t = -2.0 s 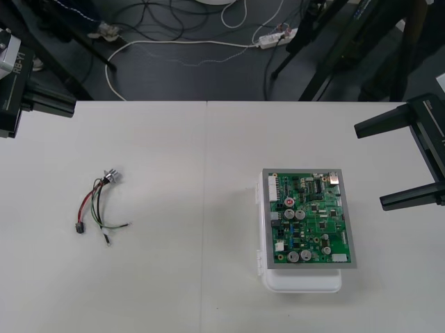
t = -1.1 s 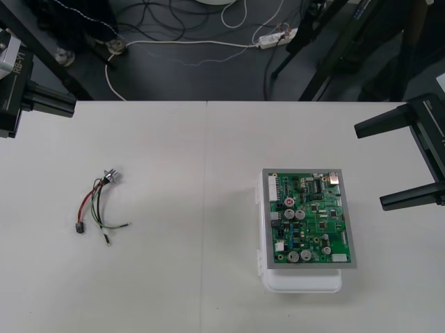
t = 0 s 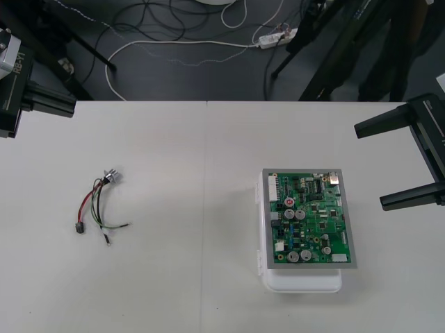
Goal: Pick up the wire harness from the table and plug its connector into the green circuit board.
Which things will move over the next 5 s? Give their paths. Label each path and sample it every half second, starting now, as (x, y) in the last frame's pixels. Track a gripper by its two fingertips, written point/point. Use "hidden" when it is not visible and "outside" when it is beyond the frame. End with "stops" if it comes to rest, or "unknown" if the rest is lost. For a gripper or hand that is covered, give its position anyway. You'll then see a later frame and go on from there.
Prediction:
left gripper: (75, 103)/(72, 114) (75, 103)/(72, 114) (75, 103)/(72, 114) (75, 103)/(72, 114) (75, 103)/(72, 114) (75, 103)/(72, 114) (75, 103)/(72, 114) (71, 112)/(62, 118) (65, 123)/(50, 123) (60, 135)/(38, 128) (75, 141)/(51, 131)
right gripper: (356, 131)/(381, 203) (356, 131)/(381, 203) (352, 134)/(377, 205) (352, 132)/(379, 202) (370, 133)/(408, 200) (413, 122)/(439, 190) (438, 124)/(444, 190) (441, 119)/(444, 186) (439, 112)/(444, 180) (437, 105)/(444, 173) outside

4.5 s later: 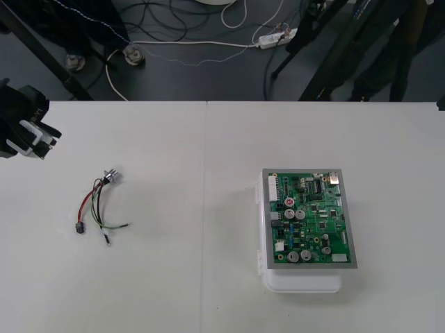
left gripper: (60, 135)/(38, 128) (75, 141)/(51, 131) (91, 147)/(65, 135) (105, 155)/(79, 139) (115, 165)/(89, 148) (122, 171)/(95, 155) (123, 173)/(96, 157) (125, 177)/(98, 162) (126, 182)/(100, 166) (124, 183)/(103, 169) (118, 181)/(107, 174)

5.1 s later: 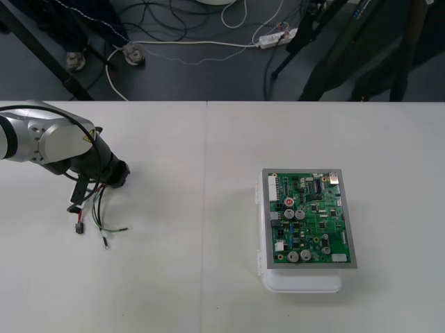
wire harness: (100, 207) (105, 175) (108, 143) (110, 105) (114, 58) (115, 31) hidden (148, 31) (225, 83) (262, 108) (287, 131)
left gripper: (117, 181)/(108, 175) (115, 149)/(105, 144) (107, 114)/(99, 112) (95, 72)/(90, 80) (92, 33)/(90, 48) (90, 7)/(88, 22) (93, 13)/(91, 28) (130, 55)/(129, 77) (190, 102)/(189, 128) (226, 132)/(224, 158) (249, 165)/(249, 190)

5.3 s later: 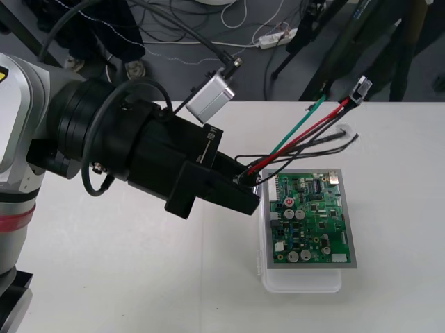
wire harness: (300, 142) (311, 165) (305, 171) (305, 171) (305, 171) (305, 171) (305, 171) (305, 171) (306, 171) (310, 172) (315, 173)
left gripper: (257, 179)/(256, 205) (270, 207)/(268, 232) (263, 210)/(259, 237) (263, 210)/(259, 237) (263, 210)/(259, 237) (263, 210)/(259, 237) (263, 210)/(259, 238) (263, 210)/(259, 239) (263, 209)/(258, 240) (246, 187)/(238, 224) (218, 152)/(204, 197)
right gripper: (434, 85)/(444, 160) (391, 57)/(436, 135) (359, 82)/(423, 166) (345, 80)/(412, 172) (333, 78)/(403, 177) (328, 82)/(396, 180) (331, 93)/(384, 170) (344, 108)/(371, 149) (349, 116)/(365, 140) (352, 121)/(364, 137) (355, 124)/(366, 140)

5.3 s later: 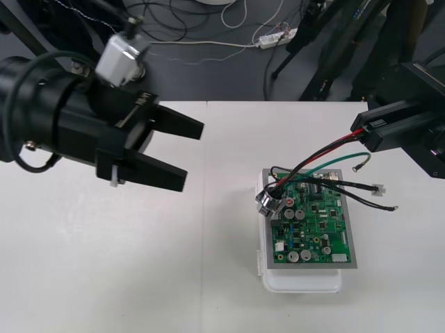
wire harness: (318, 173) (304, 157) (290, 141) (279, 130) (274, 128) (273, 128) (273, 130) stops
left gripper: (202, 130)/(184, 180) (213, 106)/(209, 169) (225, 82)/(233, 158) (246, 59)/(263, 147) (271, 43)/(288, 136) (278, 42)/(290, 132) (283, 47)/(293, 133) (289, 51)/(297, 134) (292, 60)/(299, 140) (293, 69)/(299, 127) (294, 73)/(298, 114)
right gripper: (356, 126)/(367, 142) (340, 108)/(347, 124) (325, 90)/(326, 107) (311, 77)/(309, 94) (305, 74)/(301, 92) (304, 75)/(300, 94) (303, 79)/(300, 97) (303, 82)/(300, 101) (303, 82)/(300, 101) (303, 82)/(300, 101) (303, 79)/(301, 104)

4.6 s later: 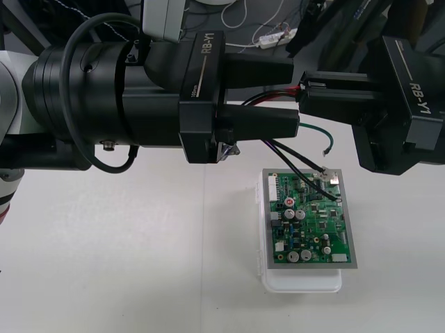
wire harness: (273, 134) (273, 132) (273, 131) (268, 129) (256, 127) (243, 125) (207, 155) (188, 179) (180, 199) (185, 210) (202, 215)
left gripper: (293, 71)/(298, 123) (294, 74)/(297, 112) (295, 77)/(297, 100) (288, 80)/(288, 94) (269, 83)/(269, 96) (249, 86)/(249, 98) (204, 125)/(205, 134) (183, 155)/(183, 164) (177, 180)/(177, 188) (185, 196)/(185, 203) (204, 203)/(204, 209)
right gripper: (303, 82)/(300, 101) (302, 78)/(301, 105) (302, 74)/(301, 110) (303, 81)/(307, 128) (306, 102)/(319, 169) (310, 123)/(332, 209) (346, 138)/(366, 213) (362, 153)/(381, 219) (366, 167)/(383, 226) (370, 185)/(384, 240) (368, 193)/(378, 247)

